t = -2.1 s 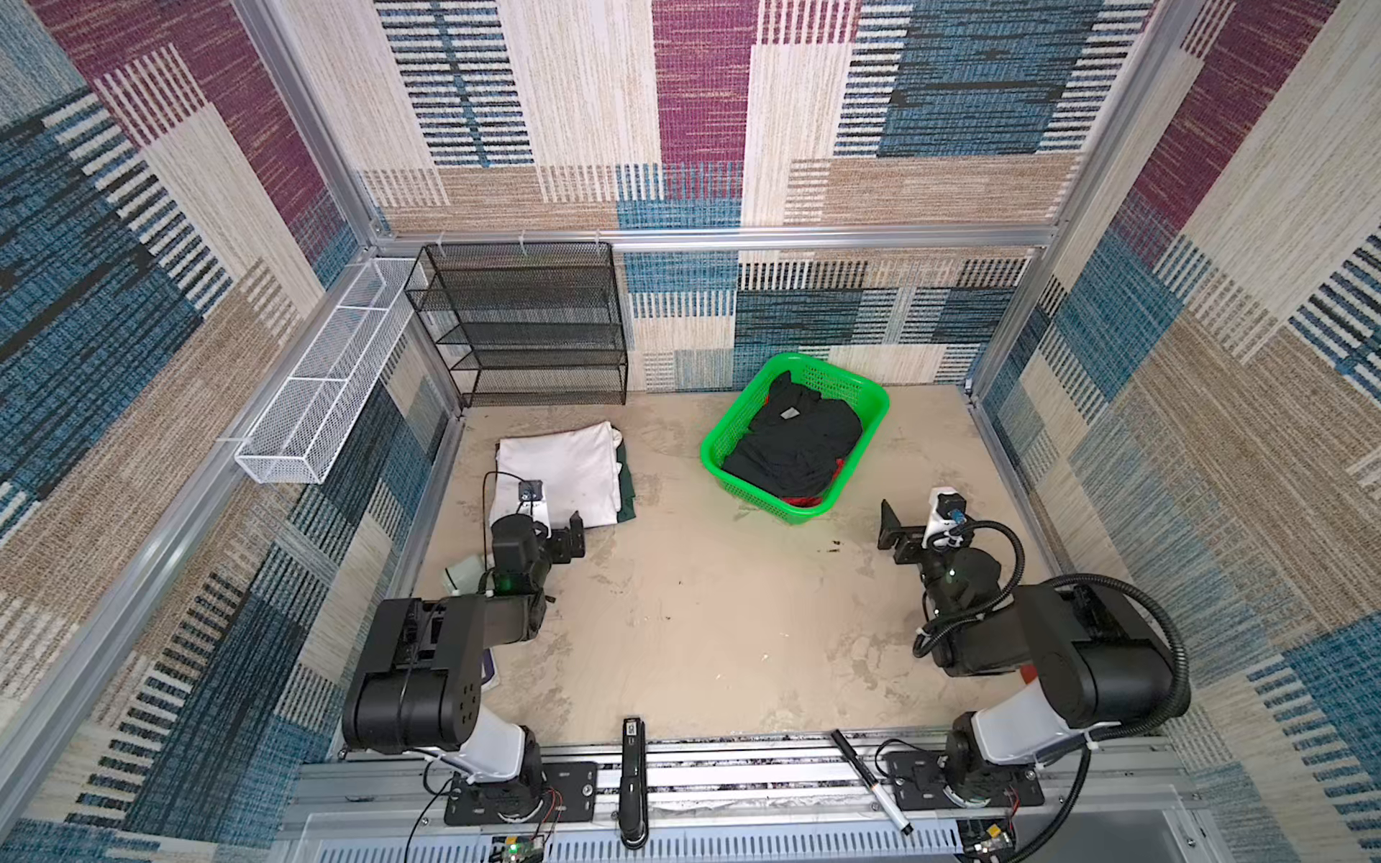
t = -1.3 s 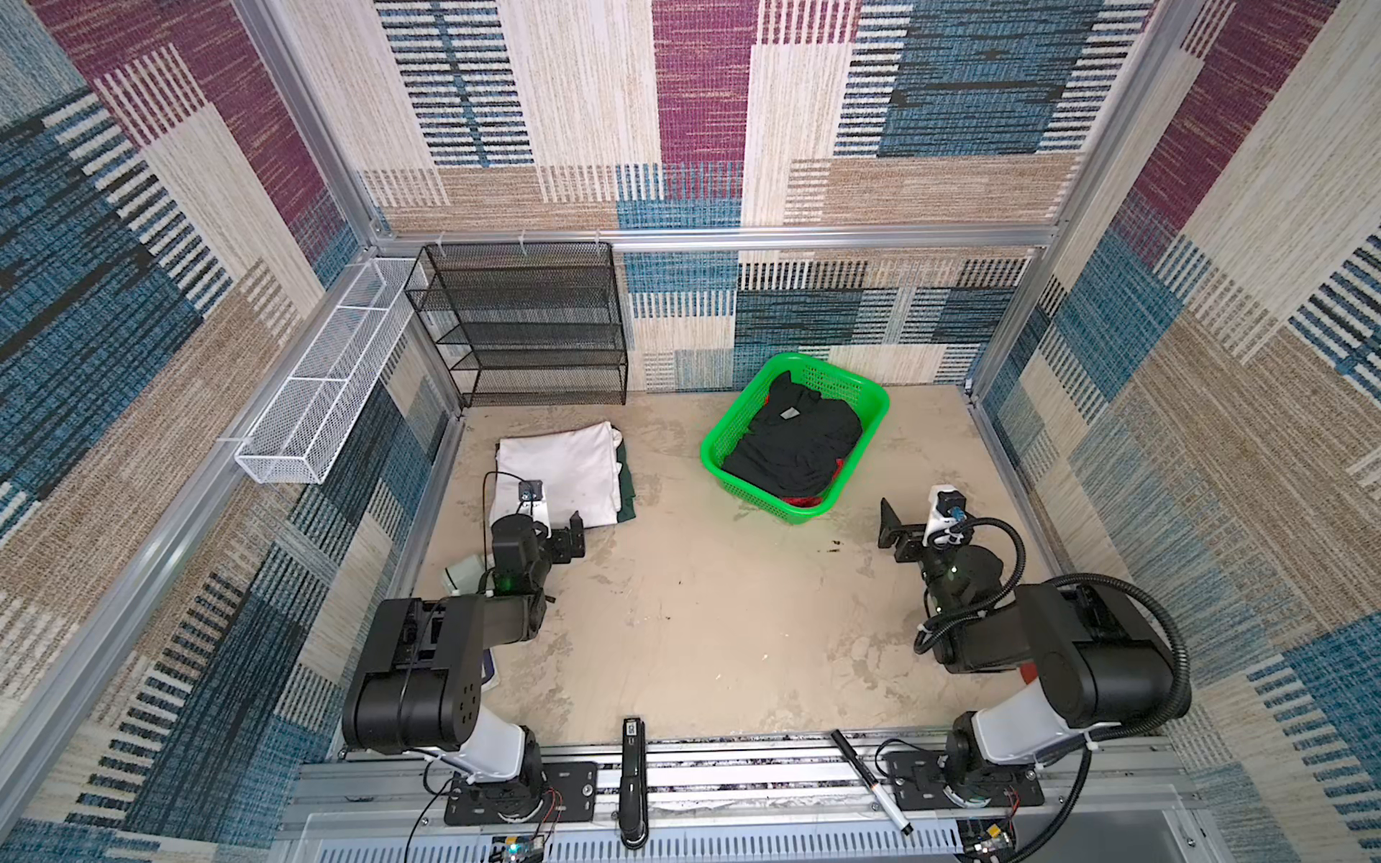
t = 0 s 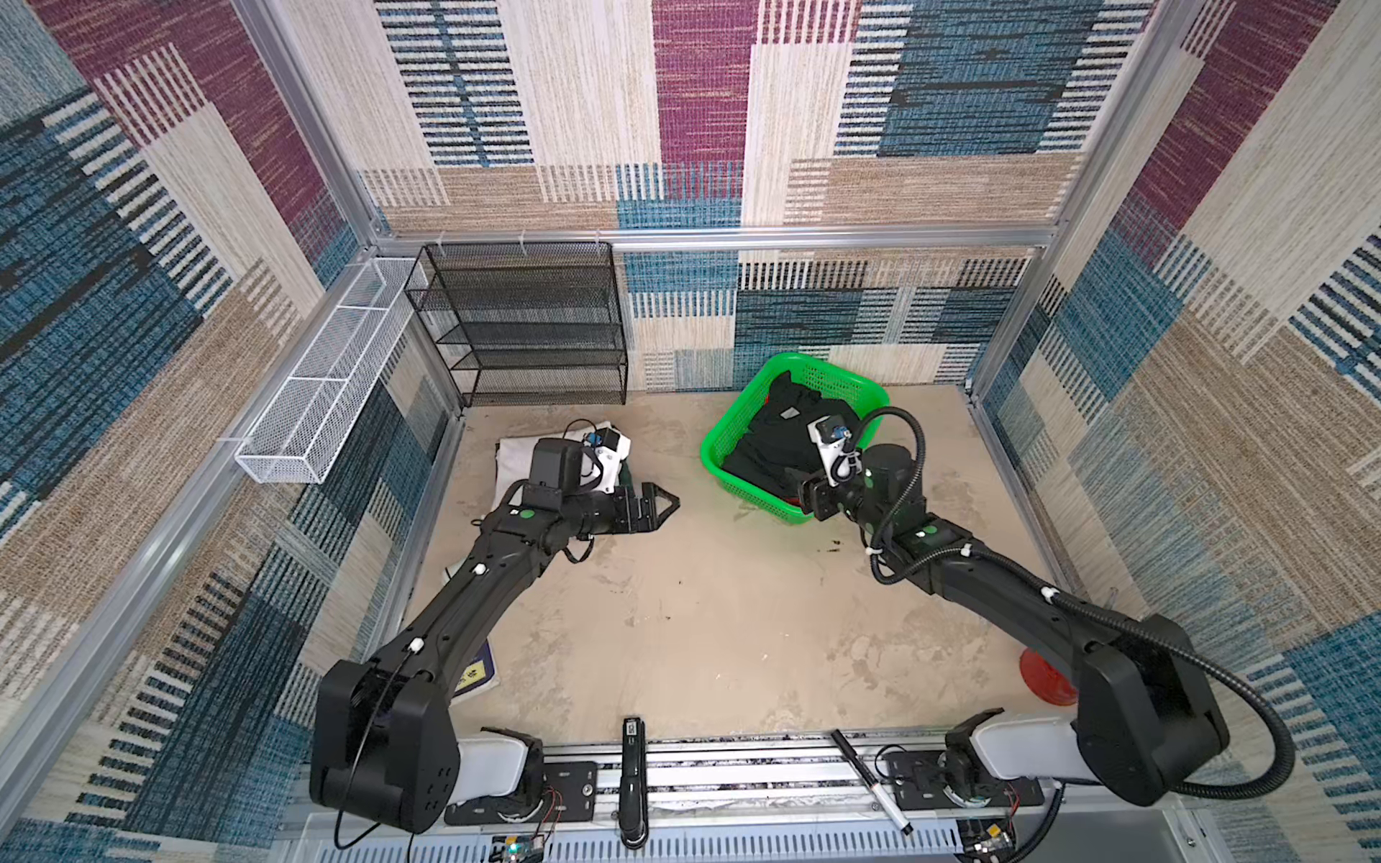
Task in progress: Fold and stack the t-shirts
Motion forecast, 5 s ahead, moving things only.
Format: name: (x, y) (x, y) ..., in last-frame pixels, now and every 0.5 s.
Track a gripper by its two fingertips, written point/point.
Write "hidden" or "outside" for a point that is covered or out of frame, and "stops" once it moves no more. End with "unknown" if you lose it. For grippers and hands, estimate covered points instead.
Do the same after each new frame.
black t-shirt: (792, 438) (794, 438) (808, 435) (849, 428) (907, 411) (921, 410) (923, 411) (919, 412) (918, 411) (913, 389) (821, 409)
green plastic basket: (794, 436) (796, 436) (810, 435) (851, 426) (911, 409) (927, 406) stops
left gripper: (680, 503)/(675, 507) (692, 497)/(688, 503) (697, 469)/(693, 476) (705, 456)/(700, 460) (732, 447)/(728, 454) (735, 454)/(731, 459) (734, 458)/(730, 463) (732, 460)/(727, 464) (732, 460)/(727, 464) (732, 460)/(727, 464) (717, 461)/(713, 469)
right gripper: (785, 485)/(788, 498) (754, 487)/(758, 497) (749, 491)/(753, 495) (765, 468)/(769, 472) (800, 422)/(805, 426) (813, 406)/(818, 415) (848, 387)/(852, 400) (892, 397)/(895, 409) (905, 399)/(907, 408) (930, 340)/(932, 347) (858, 334)/(858, 340)

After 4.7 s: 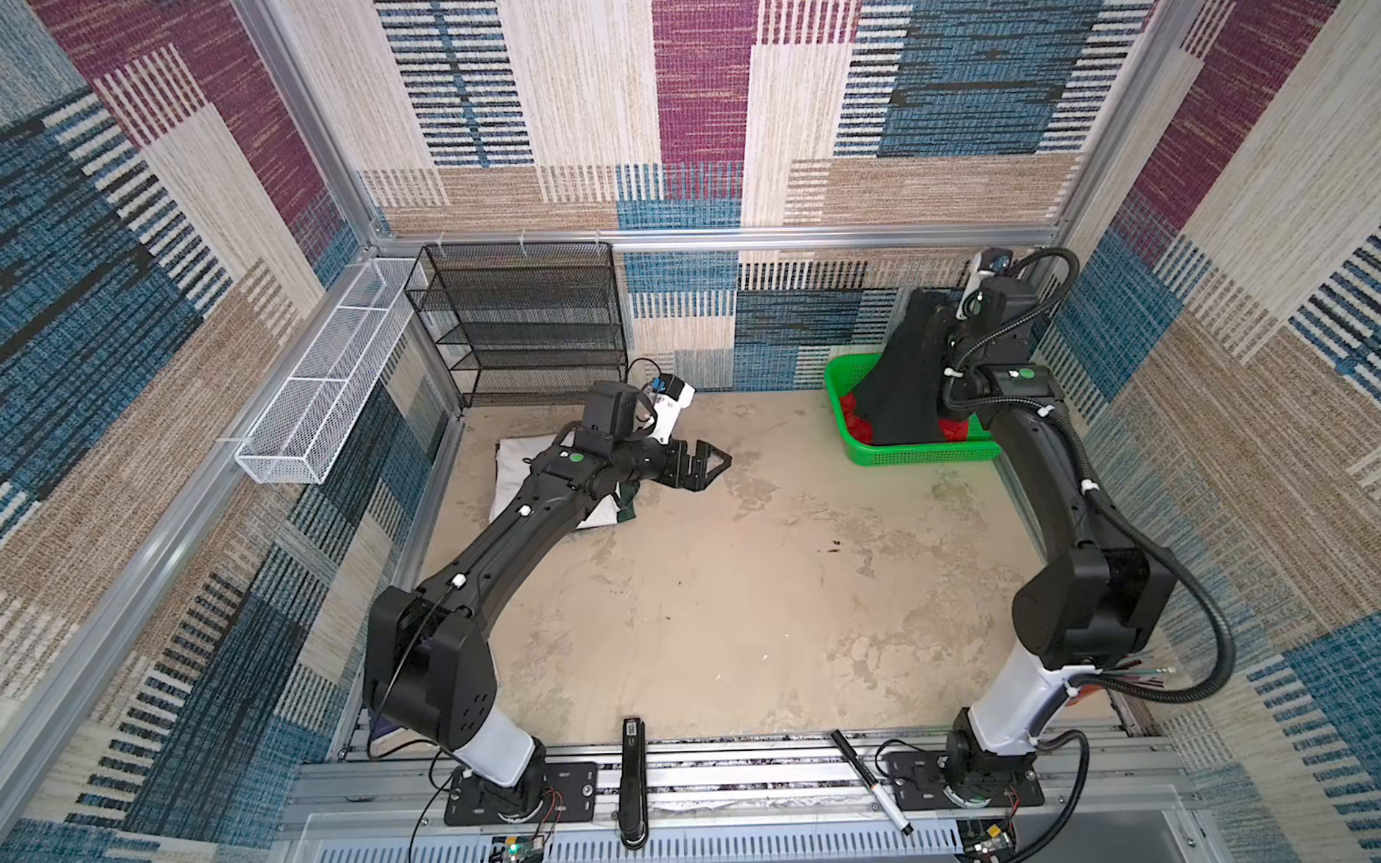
black t-shirt: (911, 375) (762, 431) (708, 565) (708, 565) (706, 565) (709, 551) (777, 488) (773, 490) (747, 513) (721, 535) (761, 533)
left gripper: (732, 460)/(727, 464) (708, 462)/(703, 472) (682, 567)/(680, 591) (723, 516)/(721, 535) (716, 516)/(715, 524) (704, 498)/(704, 505) (693, 463)/(693, 469) (703, 485)/(702, 493) (718, 523)/(717, 532) (734, 561)/(732, 572) (766, 542)/(765, 551)
right gripper: (943, 304)/(945, 311) (801, 354)/(801, 360) (764, 485)/(764, 494) (796, 524)/(801, 537) (776, 513)/(777, 523) (781, 491)/(781, 498) (840, 401)/(840, 407) (833, 427)/(833, 433) (806, 485)/(806, 492) (779, 544)/(779, 550) (813, 511)/(814, 519)

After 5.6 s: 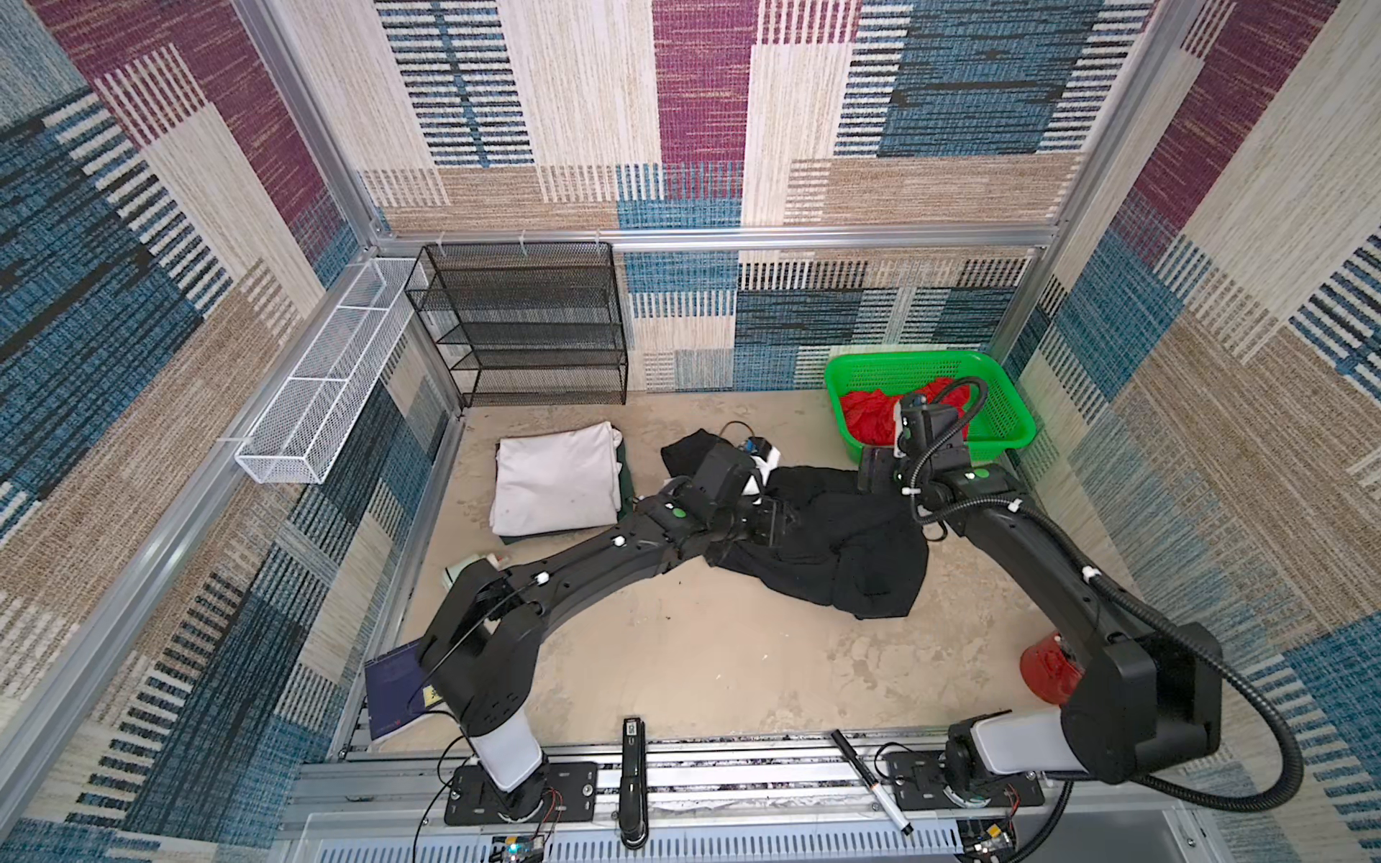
black t-shirt: (809, 531) (799, 529) (798, 529) (786, 521) (751, 545) stops
left gripper: (805, 520)/(805, 526) (728, 512)/(726, 528) (719, 507)/(719, 515) (670, 503)/(670, 509) (658, 507)/(657, 514) (720, 550)/(715, 562) (764, 593)/(756, 603) (770, 595)/(762, 604) (752, 582)/(746, 592) (723, 570)/(719, 576) (723, 570)/(719, 576)
right gripper: (855, 472)/(857, 481) (828, 541)/(832, 558) (831, 562)/(833, 571) (883, 471)/(883, 477) (850, 456)/(851, 464) (819, 502)/(821, 517) (805, 526)/(807, 543) (805, 525)/(807, 542) (801, 528)/(803, 545) (794, 534)/(798, 548) (803, 542)/(805, 548)

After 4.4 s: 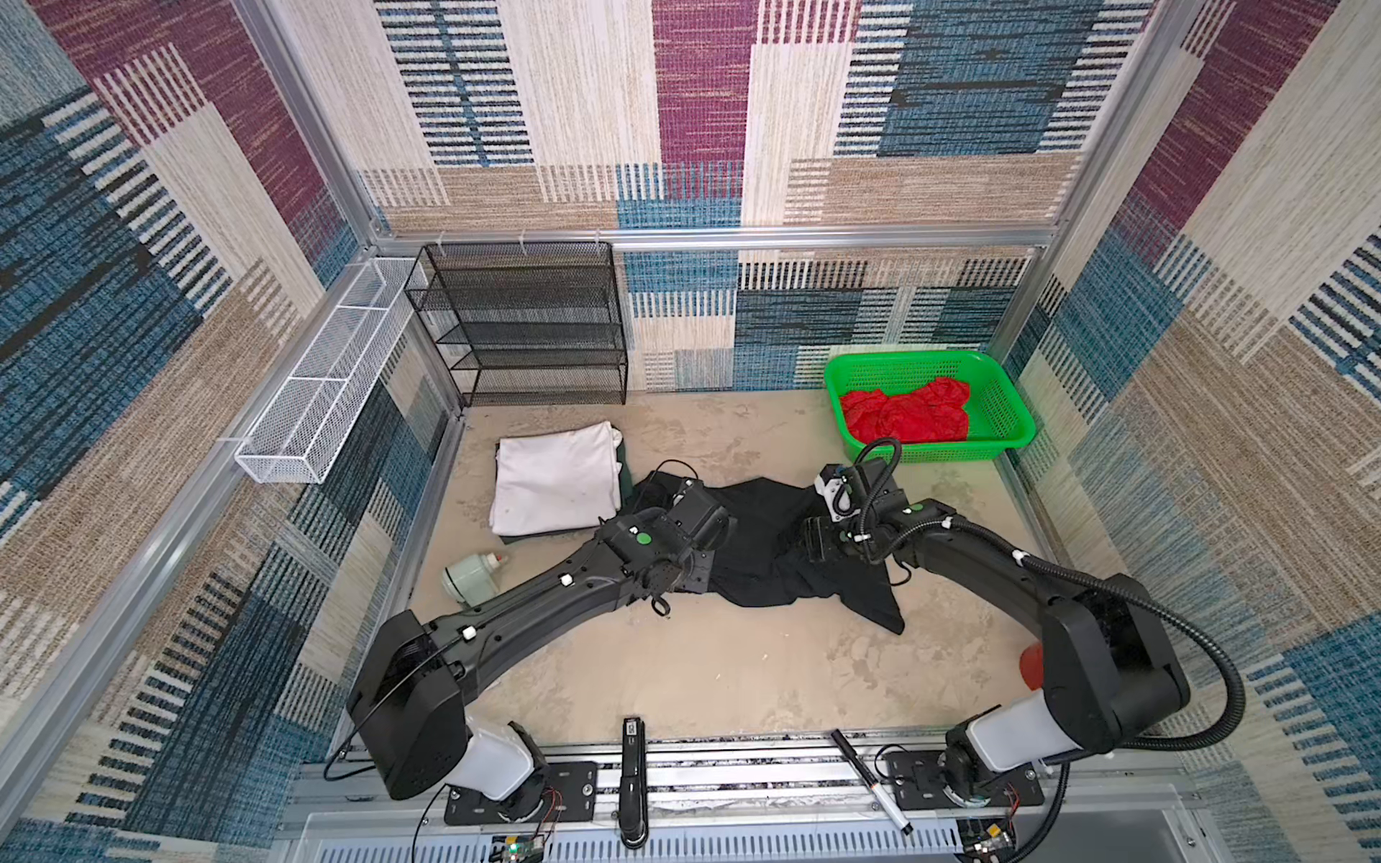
black t-shirt: (755, 544) (755, 544) (752, 545) (746, 550) (739, 555) (734, 559) (734, 559) (734, 559) (735, 553) (743, 523) (725, 477)
left gripper: (723, 570)/(719, 576) (723, 570)/(719, 576) (707, 525)/(705, 531) (674, 516)/(672, 523) (638, 519)/(636, 527) (610, 521)/(608, 529) (617, 516)/(615, 524) (617, 518)/(615, 524) (608, 504)/(607, 510) (574, 444)/(577, 449) (490, 332)/(496, 335)
right gripper: (792, 533)/(796, 548) (801, 540)/(803, 548) (822, 498)/(822, 505) (820, 497)/(822, 505) (811, 509)/(816, 519) (807, 517)/(813, 531) (816, 518)/(820, 532) (818, 526)/(822, 533) (827, 504)/(829, 510) (871, 435)/(875, 440) (974, 334)/(981, 336)

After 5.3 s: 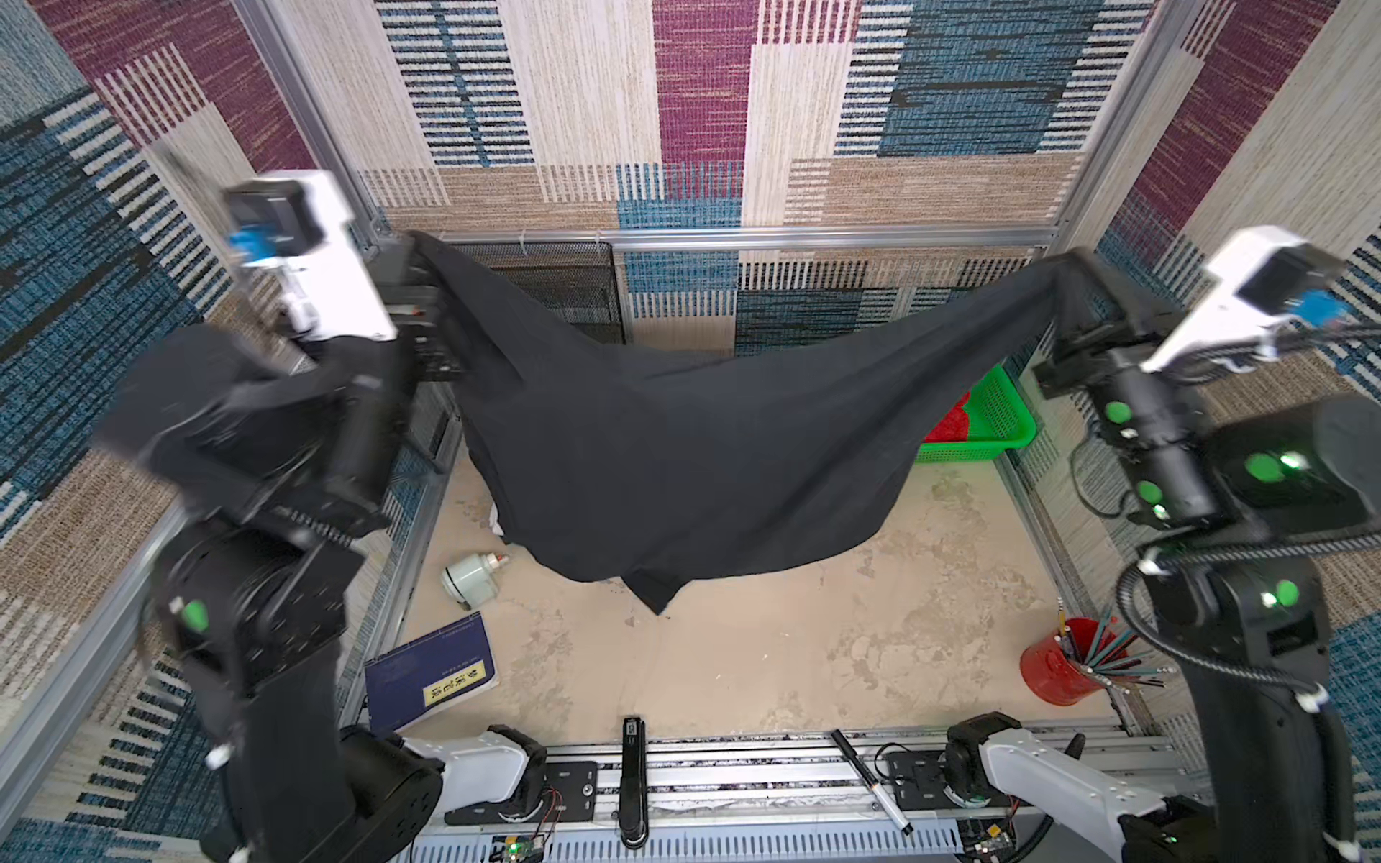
black t-shirt: (701, 438) (712, 449) (695, 494) (693, 483) (703, 462) (709, 505) (713, 567) (718, 574) (705, 551) (701, 565) (701, 565)
left gripper: (410, 233)/(419, 235) (229, 209)/(239, 211) (154, 198)/(165, 201) (158, 211)/(168, 213) (137, 231)/(148, 233) (157, 249)/(169, 252) (563, 337)/(569, 342) (570, 439)/(577, 444) (551, 399)/(558, 404) (563, 435)/(574, 443) (596, 451)/(601, 460)
right gripper: (1068, 252)/(1079, 250) (1159, 211)/(1174, 207) (1192, 217)/(1211, 211) (1197, 229)/(1216, 222) (1233, 240)/(1255, 234) (1212, 252)/(1232, 247) (939, 341)/(945, 339) (888, 427)/(892, 430) (840, 370)/(845, 375) (791, 392)/(797, 411) (801, 505)/(804, 526)

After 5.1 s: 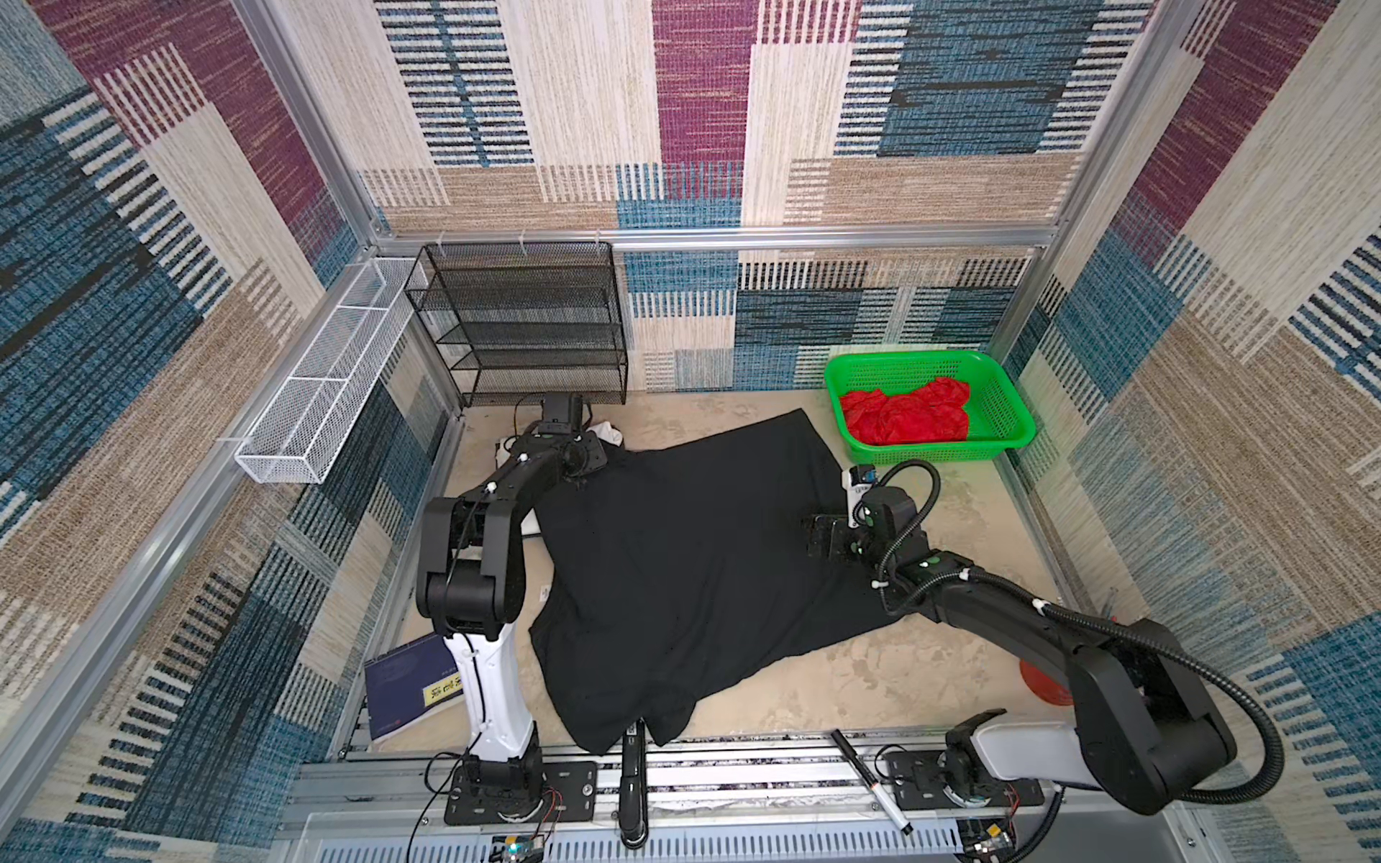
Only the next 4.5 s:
black t-shirt: (701, 565) (701, 564) (701, 562) (701, 568) (704, 584) (708, 598) (711, 603) stops
left gripper: (600, 453)/(604, 462) (618, 430)/(620, 437) (641, 457)/(643, 463) (649, 568)/(648, 574) (634, 610)/(631, 616) (630, 613)/(625, 623) (637, 617)/(632, 626) (626, 618)/(621, 625) (616, 484)/(605, 500) (618, 452)/(613, 462)
right gripper: (803, 520)/(805, 542) (803, 521)/(805, 542) (800, 538)/(802, 551) (809, 565)/(811, 572) (825, 582)/(827, 589) (812, 570)/(815, 580) (805, 570)/(808, 581) (832, 586)/(835, 594) (851, 506)/(853, 525) (858, 506)/(860, 516)

